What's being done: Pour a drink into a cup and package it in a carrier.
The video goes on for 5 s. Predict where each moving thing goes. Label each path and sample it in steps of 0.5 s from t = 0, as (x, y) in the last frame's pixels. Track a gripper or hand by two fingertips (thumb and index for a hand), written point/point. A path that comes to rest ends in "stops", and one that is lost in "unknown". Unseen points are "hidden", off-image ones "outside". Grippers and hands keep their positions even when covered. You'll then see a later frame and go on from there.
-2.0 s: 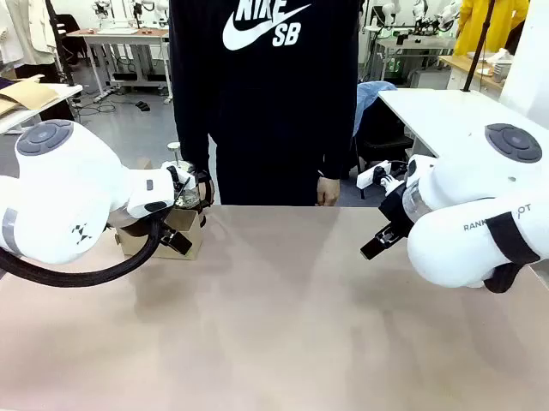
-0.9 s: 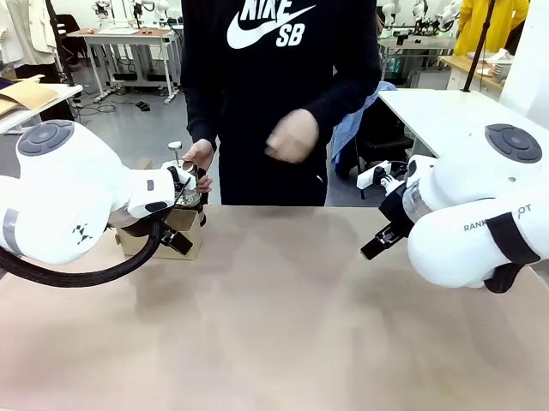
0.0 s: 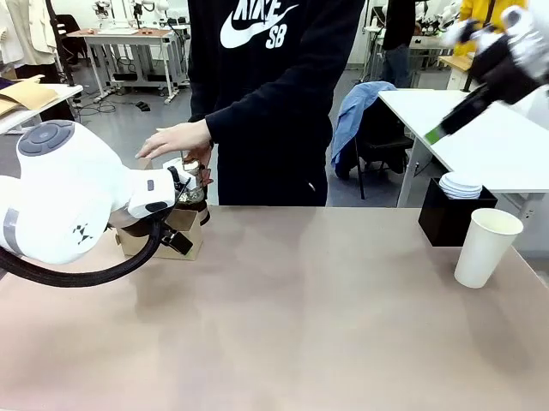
glass French press: (188, 192) (188, 192) (188, 192) (188, 192) (188, 192) (188, 192) (188, 192) (188, 192) (188, 192) (190, 157) (183, 109)
hand on the right: (158, 130)/(136, 157) (160, 142)/(144, 156) (160, 146)/(142, 158) (160, 143)/(147, 158) (160, 144)/(148, 160) (160, 145)/(150, 161) (160, 147)/(152, 162) (160, 148)/(153, 162) (159, 149)/(153, 163) (172, 120)/(161, 134) (178, 62)/(166, 64)
robot's right gripper: (446, 125)/(427, 140) (526, 136)/(528, 148) (528, 163)/(536, 177) (540, 162)/outside outside (520, 219)/(528, 244) (519, 221)/(527, 246) (504, 224)/(513, 249) (499, 230)/(509, 255) (484, 230)/(496, 255) (464, 240)/(478, 264)

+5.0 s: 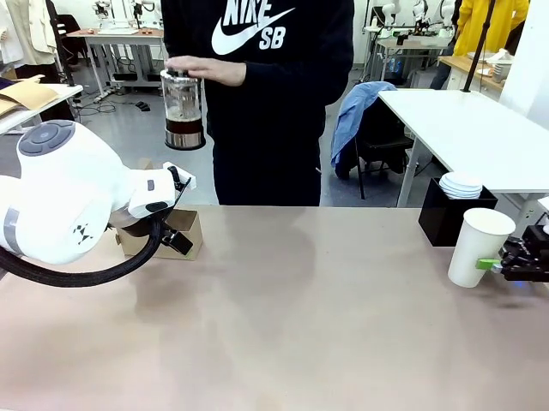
glass French press: (183, 109) (187, 112) (195, 117) (210, 115) (231, 116) (252, 117) (273, 118) (303, 123) (305, 127) stops
tall white paper cup: (479, 247) (478, 248) (476, 242) (460, 215) (416, 203) (373, 191) (338, 182) stops
hand on the left: outside outside (183, 78)/(175, 93) (196, 78)/(191, 93) (218, 79)/(213, 96) (239, 80)/(235, 98) (260, 81)/(256, 102) (294, 92)/(289, 106) (314, 92)/(305, 104) (319, 91)/(311, 105) (325, 90)/(317, 105)
hand on the right: (178, 62)/(166, 64) (184, 63)/(172, 66) (192, 65)/(180, 68) (208, 64)/(197, 66) (229, 65)/(223, 69) (250, 66)/(248, 71) (270, 68)/(273, 74) (298, 76)/(311, 83) (315, 86)/(334, 99) (320, 92)/(339, 105) (325, 97)/(345, 109)
robot's right gripper: (464, 240)/(478, 264) (457, 245)/(470, 265) (456, 240)/(467, 259) (443, 203)/(445, 219) (362, 167)/(351, 179) (330, 168)/(318, 178) (331, 177)/(320, 187) stops

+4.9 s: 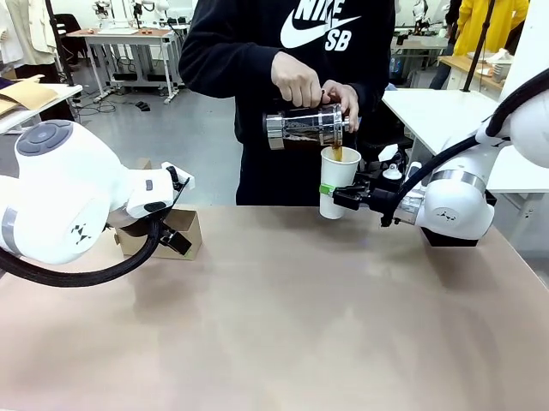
glass French press: (307, 127) (309, 125) (309, 127) (293, 140) (228, 166) (186, 183) (178, 187) (171, 190) stops
hand on the left: (323, 91)/(316, 105) (329, 89)/(322, 105) (326, 91)/(319, 107) (310, 97)/(299, 113) outside outside outside (212, 200)/(205, 210) (227, 202)/(220, 211) (251, 202)/(244, 211) (285, 195)/(283, 206)
hand on the right: (324, 97)/(344, 109) (329, 97)/(347, 111) (326, 97)/(344, 110) (296, 97)/(312, 108) (231, 120)/(227, 132) (213, 140)/(201, 152) (264, 158)/(261, 165) (315, 175)/(321, 178) (391, 159)/(406, 158) (450, 160)/(466, 162) (466, 160)/(481, 179)

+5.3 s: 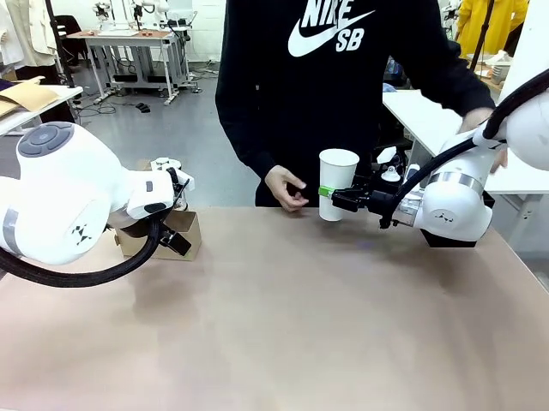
glass French press: (171, 190) (171, 190) (171, 190) (171, 190) (171, 190) (171, 190) (171, 190) (171, 190) (171, 190) (194, 181) (255, 163)
tall white paper cup: (336, 184) (336, 184) (336, 184) (337, 185) (337, 186) (337, 186) (337, 186) (337, 185) (342, 159) (358, 106) (366, 83)
white plastic lid: hidden (347, 148) (339, 155) (340, 158) (340, 159) (339, 158) (339, 158) (339, 158) (345, 128) (363, 64) (372, 36)
hand on the left: (305, 186)/(307, 201) (317, 172)/(319, 202) (320, 172)/(322, 198) (322, 172)/(323, 198) (319, 174)/(323, 199) (258, 191)/(256, 207) (212, 201)/(204, 208) (192, 186)/(190, 194) (171, 156)/(183, 169) (189, 146)/(198, 156) (242, 129)/(244, 144)
hand on the right: (460, 137)/(482, 169) (338, 149)/(348, 162) (312, 146)/(324, 165) (316, 155)/(324, 170) (326, 142)/(334, 160) outside outside outside (345, 203)/(351, 208) (338, 195)/(342, 200) (328, 174)/(328, 180)
robot's right gripper: (332, 178)/(320, 188) (332, 178)/(320, 188) (332, 179)/(320, 189) (333, 180)/(321, 190) (332, 180)/(321, 190) (331, 180)/(320, 190) (331, 180)/(320, 190) (331, 180)/(320, 190) (334, 154)/(324, 164) (349, 92)/(340, 102) (353, 79)/(345, 89)

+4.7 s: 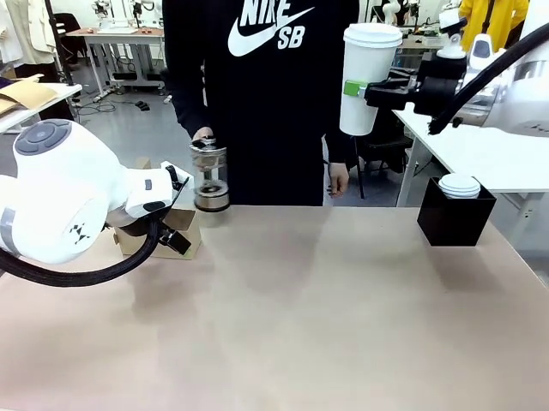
glass French press: (210, 175) (286, 152) (359, 118) (400, 100) hidden hidden hidden hidden hidden hidden hidden
brown cardboard cup carrier: (157, 223) (157, 223) (157, 223) (157, 223) (157, 223) (157, 223) (157, 223) (157, 223) (157, 223) (162, 215) (168, 205)
small white lidded cup: hidden hidden hidden hidden hidden (131, 212) (131, 212) (131, 212) (131, 212) (135, 203) (140, 192)
hand on the left: (201, 139)/(208, 147) (270, 120)/(272, 137) (329, 96)/(333, 114) outside outside outside outside outside outside outside (375, 149)/(381, 156)
hand on the right: (333, 189)/(335, 195) (327, 167)/(326, 173) (328, 155)/(332, 161) outside outside outside outside outside outside outside outside
robot's left gripper: (188, 253)/(159, 234) (188, 253)/(159, 234) (188, 253)/(159, 234) (186, 249)/(157, 231) (176, 204)/(139, 192) (159, 164)/(117, 157) (161, 175)/(130, 172) (154, 178)/(138, 175) (150, 177)/(146, 177) (150, 177)/(149, 176) (159, 154)/(158, 154)

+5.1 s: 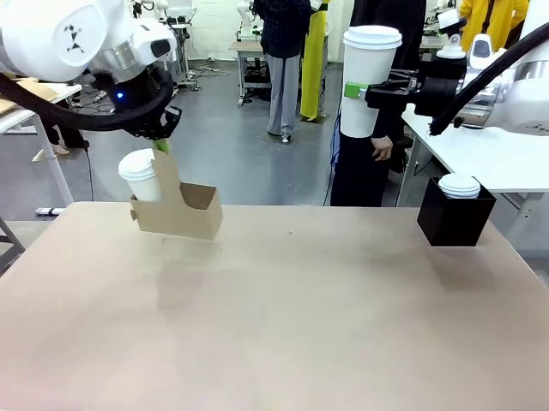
tall white paper cup: (365, 84) (365, 84) (365, 84) (365, 84) (365, 84) (365, 84) (353, 111) (330, 159) (320, 186) (311, 201) (302, 217)
white plastic lid: (372, 37) (372, 37) (372, 37) (372, 37) (372, 37) (372, 37) (358, 67) (333, 120) (322, 148) (313, 164) (305, 179)
brown cardboard cup carrier: (176, 200) (225, 224) (251, 265) (268, 281) stops
small white lidded cup: (147, 184) (196, 207) (225, 248) (242, 265) stops
hand on the left: (373, 154)/(377, 160) (386, 151)/(389, 158) (389, 153)/(392, 159) (393, 151)/(395, 155) (394, 146)/(396, 159) (389, 149)/(394, 155) (365, 150)/(356, 155) outside (271, 149)/(268, 155) (255, 152)/(251, 158) (239, 155)/(235, 161)
hand on the right: outside outside outside outside outside outside outside outside (350, 142)/(353, 148) (337, 156)/(342, 163) (323, 170)/(330, 177)
robot's left gripper: (165, 149)/(164, 149) (223, 171)/(222, 171) (254, 211)/(253, 211) (270, 226)/(269, 226) (271, 228)/(270, 228) (283, 225)/(258, 223) (282, 186)/(249, 185) (216, 182)/(178, 177) (194, 198)/(161, 188) (186, 207)/(157, 194) (155, 233)/(143, 209)
robot's right gripper: (354, 79)/(346, 89) (354, 79)/(346, 89) (354, 79)/(346, 89) (354, 79)/(346, 89) (354, 79)/(346, 89) (354, 79)/(346, 89) (339, 105)/(335, 115) (310, 163)/(316, 178) (306, 176)/(313, 192) (298, 183)/(307, 200) (280, 209)/(295, 229)

